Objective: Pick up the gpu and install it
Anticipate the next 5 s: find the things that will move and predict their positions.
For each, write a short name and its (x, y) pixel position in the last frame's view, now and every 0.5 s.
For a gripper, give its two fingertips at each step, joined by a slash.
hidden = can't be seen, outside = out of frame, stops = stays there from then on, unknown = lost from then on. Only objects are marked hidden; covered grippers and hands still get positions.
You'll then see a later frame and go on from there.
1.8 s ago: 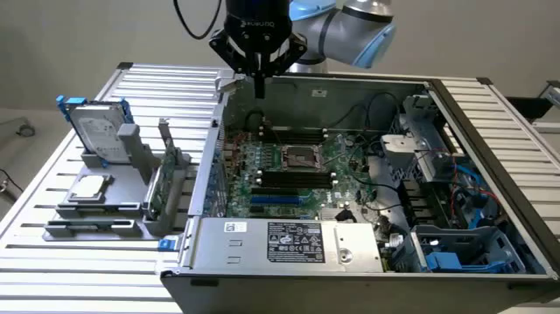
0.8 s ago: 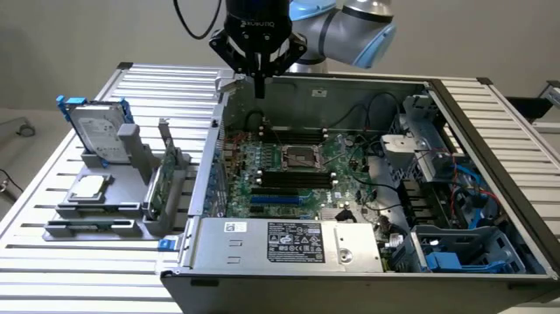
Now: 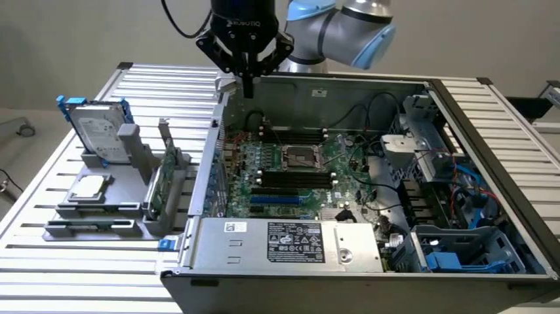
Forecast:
gripper: (250, 94)/(249, 94) (235, 94)/(235, 94) (220, 96)/(219, 96) (205, 98)/(204, 98) (190, 100)/(189, 100) (175, 102)/(174, 102) (160, 105)/(160, 105) (151, 107)/(150, 107) stops

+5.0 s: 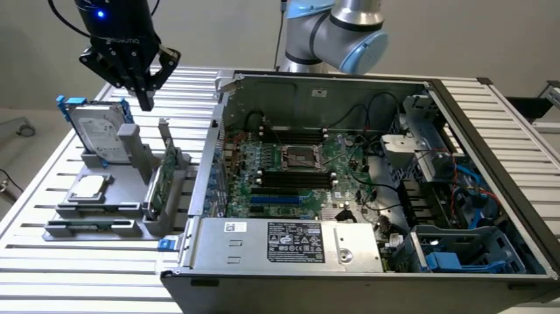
gripper: (148, 108)/(148, 108) (148, 108)/(148, 108) (153, 108)/(143, 108) (157, 108)/(139, 108) (155, 116)/(138, 115) (154, 125)/(136, 125) (153, 134)/(135, 134) (151, 143)/(134, 143) (151, 149)/(134, 149) (153, 153)/(135, 153) (154, 157)/(137, 157)

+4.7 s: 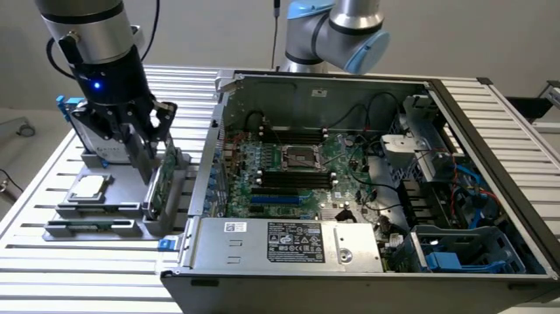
gripper: (153, 155)/(136, 154) (155, 158)/(138, 158) (156, 162)/(140, 162) (157, 166)/(141, 165) (159, 169)/(143, 169) (161, 171)/(145, 171) (164, 172)/(148, 173) stops

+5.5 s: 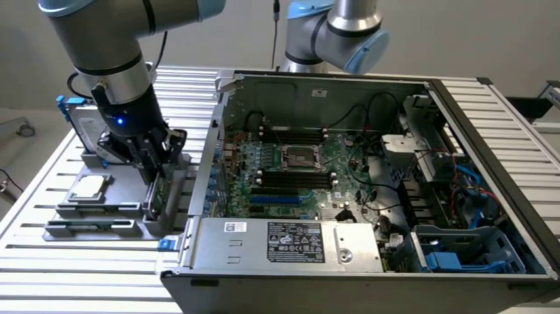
green graphics card: (161, 181) (161, 181) (161, 181) (160, 179) (157, 173) (153, 166) (150, 160) (150, 152) (157, 141) (164, 130) (173, 119)
gripper: (166, 174)/(152, 174) (164, 174)/(154, 174) (163, 174)/(154, 174) (163, 173)/(154, 174) (160, 166)/(151, 166) (157, 158)/(147, 158) (153, 148)/(143, 148) (150, 138)/(139, 138) (156, 127)/(145, 127) (167, 116)/(156, 116) (177, 103)/(165, 103)

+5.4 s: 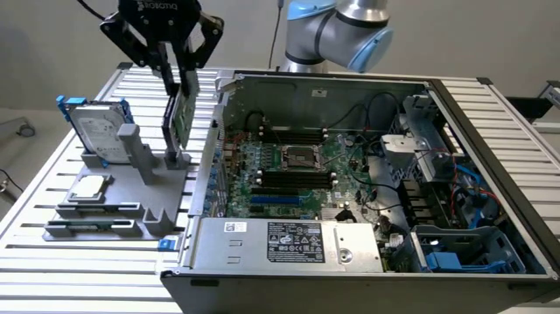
green graphics card: (181, 111) (195, 106) (211, 107) (222, 112) (231, 118) (233, 123) (238, 129) (255, 133) (272, 138) (285, 142) (292, 144)
gripper: (185, 93)/(173, 92) (200, 86)/(188, 85) (217, 86)/(205, 86) (233, 90)/(221, 90) (239, 96)/(227, 96) (240, 101)/(229, 101) (246, 107)/(235, 106) (261, 112)/(250, 111) (276, 117)/(266, 116) (291, 122)/(281, 121) (305, 126)/(294, 125)

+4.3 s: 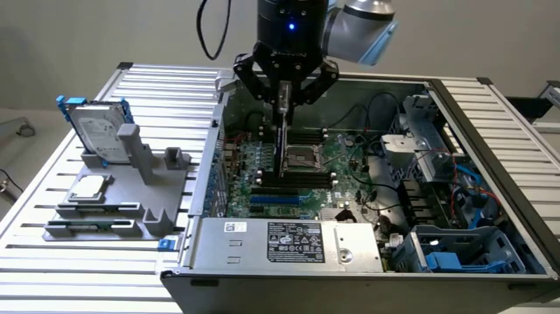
green graphics card: (282, 141) (289, 143) (296, 145) (302, 147) stops
gripper: (285, 120)/(275, 119) (300, 125)/(289, 124) (305, 126)/(295, 125) (305, 126)/(295, 125) (305, 126)/(295, 125) (305, 126)/(295, 125) (305, 126)/(294, 126) (304, 127)/(294, 127) stops

